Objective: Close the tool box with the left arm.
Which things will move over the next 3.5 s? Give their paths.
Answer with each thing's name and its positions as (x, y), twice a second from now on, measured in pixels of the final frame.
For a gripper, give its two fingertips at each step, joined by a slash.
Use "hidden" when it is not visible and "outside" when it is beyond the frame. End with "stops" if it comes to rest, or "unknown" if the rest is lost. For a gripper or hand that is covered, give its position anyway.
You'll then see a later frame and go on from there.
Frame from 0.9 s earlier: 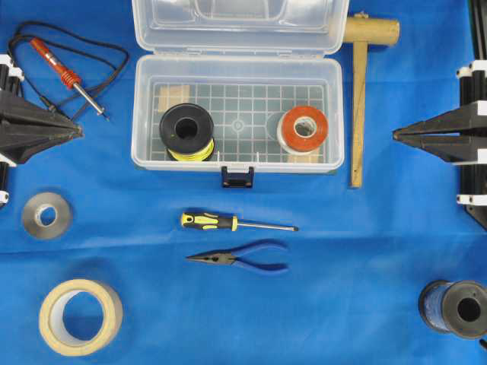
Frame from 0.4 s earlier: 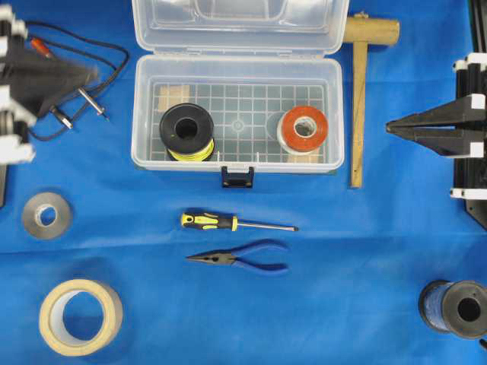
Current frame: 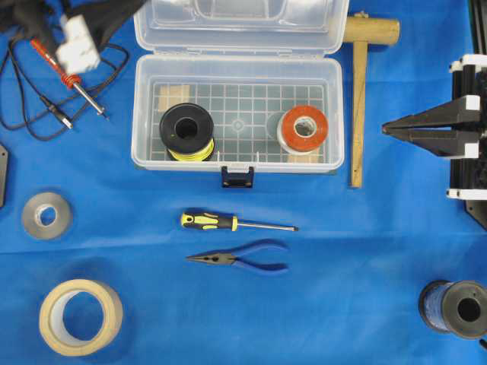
clear plastic tool box: (238, 84) (238, 84) (238, 84) (238, 84) (240, 84) (243, 87) (240, 104) (239, 105)
robot's left gripper: outside/(155, 5) outside outside outside outside/(219, 4) (186, 50)/(199, 108) (161, 153)/(166, 210) (112, 118)/(101, 189)
robot's right gripper: (400, 138)/(399, 129) (394, 141)/(394, 132) (391, 143)/(390, 134) (390, 143)/(390, 134) (390, 143)/(390, 134) (390, 143)/(390, 134) (390, 143)/(390, 134) (394, 142)/(394, 133)

